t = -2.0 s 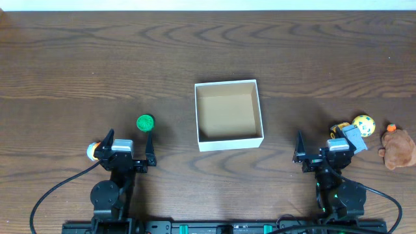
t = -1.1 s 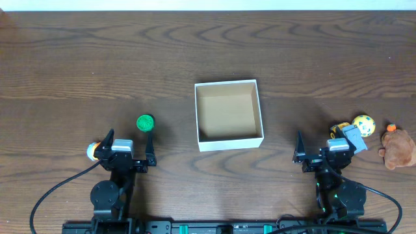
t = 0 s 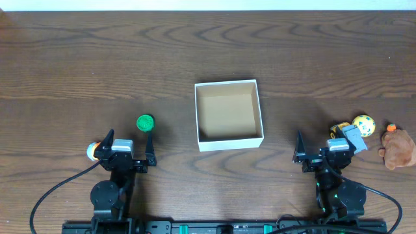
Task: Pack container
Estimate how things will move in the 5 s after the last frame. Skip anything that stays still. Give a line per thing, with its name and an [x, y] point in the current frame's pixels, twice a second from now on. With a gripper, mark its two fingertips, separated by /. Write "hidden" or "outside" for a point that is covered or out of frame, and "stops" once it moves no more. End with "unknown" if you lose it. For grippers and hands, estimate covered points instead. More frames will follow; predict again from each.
robot's right gripper: [299, 132]/[335, 129] [299, 132]/[335, 129] [299, 132]/[335, 129] [299, 132]/[334, 129] [302, 135]/[338, 132] [307, 126]/[345, 125] [342, 124]/[378, 128] [336, 126]/[367, 128] [331, 134]/[361, 135] [328, 137]/[357, 139] [332, 137]/[354, 139]

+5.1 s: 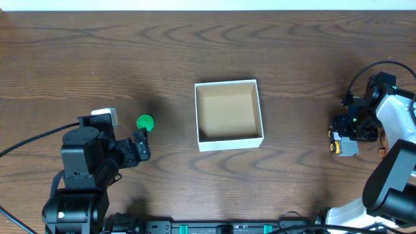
yellow and grey toy truck: [343, 140] [341, 139] [336, 127] [298, 80] [249, 93] [238, 106] [239, 108] [241, 111] stops
robot's right gripper: [332, 137]/[353, 139] [336, 137]/[349, 139] [338, 128]/[351, 131] [290, 73]/[305, 72] [231, 93]/[245, 91] [230, 98]/[243, 98] [234, 105]/[248, 105] [229, 106]/[255, 106] [235, 79]/[270, 80] [370, 79]/[403, 105] [393, 126]/outside

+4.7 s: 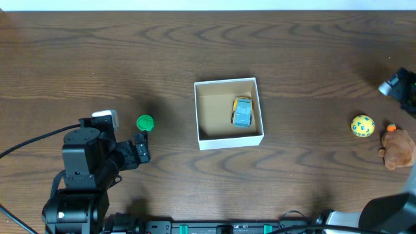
white cardboard box: [229, 114] [229, 114] [229, 114] [229, 114] [229, 114] [229, 114] [229, 114] [229, 114] [222, 115] stops
yellow and grey toy truck: [242, 112] [242, 112] [242, 112] [242, 112] [242, 112] [242, 112] [242, 112] [242, 112] [238, 111] [234, 104] [233, 99]
brown plush animal: [398, 148] [397, 147] [395, 147] [394, 147] [334, 123] [275, 98] [235, 89] [224, 104] [211, 119] [211, 117] [215, 111]
yellow ball with blue marks: [363, 125] [363, 125] [363, 125] [363, 125] [344, 115] [325, 105] [311, 94] [304, 83] [303, 87] [310, 94] [314, 93]
robot's right gripper: [393, 91]/outside [388, 137]/outside [391, 139]/outside [394, 146]/[395, 147] [397, 87]/[398, 87] [293, 77]/[294, 77] [229, 98]/[230, 99] [219, 106]/[220, 106] [204, 120]/[205, 120] [214, 114]/[223, 116] [203, 109]/[233, 115]

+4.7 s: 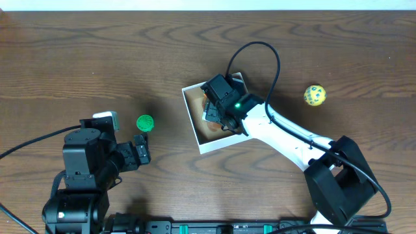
yellow ball with blue marks: [315, 95] [313, 92] [312, 89] [311, 86] [312, 89] [312, 90] [301, 87] [246, 76] [200, 97] [197, 100] [196, 101]
robot's right gripper: [208, 109]/[230, 115] [206, 109]/[236, 114] [247, 69]/[284, 71] [317, 69]/[346, 86] [304, 84]/[330, 98] [310, 86]/[319, 91] [308, 85]/[318, 88] [233, 84]/[245, 81] [195, 106]/[204, 102] [189, 108]/[207, 100] [187, 106]/[210, 95]

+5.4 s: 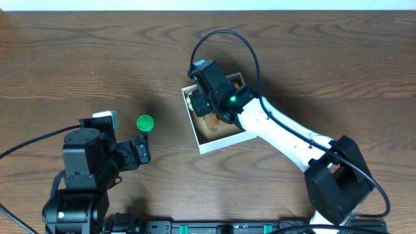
yellow toy duck with blue hat: hidden hidden hidden hidden hidden [106, 155] [107, 156] [108, 157] [122, 145] [178, 83] [229, 108]
robot's left gripper: [113, 134]/[149, 131] [113, 133]/[149, 130] [113, 133]/[149, 130] [113, 133]/[149, 130] [92, 155]/[127, 140] [82, 159]/[111, 138] [100, 162]/[125, 143] [113, 156]/[115, 155] [120, 150]/[121, 150] [181, 82]/[182, 83] [231, 106]/[231, 106]
robot's right gripper: [195, 97]/[202, 95] [201, 96]/[201, 96] [202, 107]/[202, 107] [210, 83]/[215, 81] [303, 91]/[336, 102] [337, 95]/[368, 112] stops

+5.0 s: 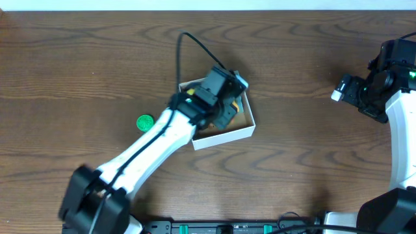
white cardboard box: [216, 110] [221, 124] stops
yellow and grey toy truck: [230, 97] hidden [238, 114] stops
brown plush animal: [214, 109] hidden [218, 124] stops
yellow ball with blue marks: [193, 98] [198, 108] [199, 110] [199, 111] [199, 111] [199, 111] [199, 111] [199, 111] hidden hidden hidden
yellow toy duck with blue hat: [229, 108] [235, 135] [237, 139] stops
robot's left gripper: [231, 106]/[231, 106] [232, 136]/[240, 144] [215, 117]/[234, 134] [122, 92]/[156, 89] [132, 124]/[159, 114] [134, 128]/[161, 118] [141, 126]/[154, 121] [141, 111]/[155, 107] [196, 108]/[211, 111] [196, 137]/[211, 142] [202, 135]/[217, 141]

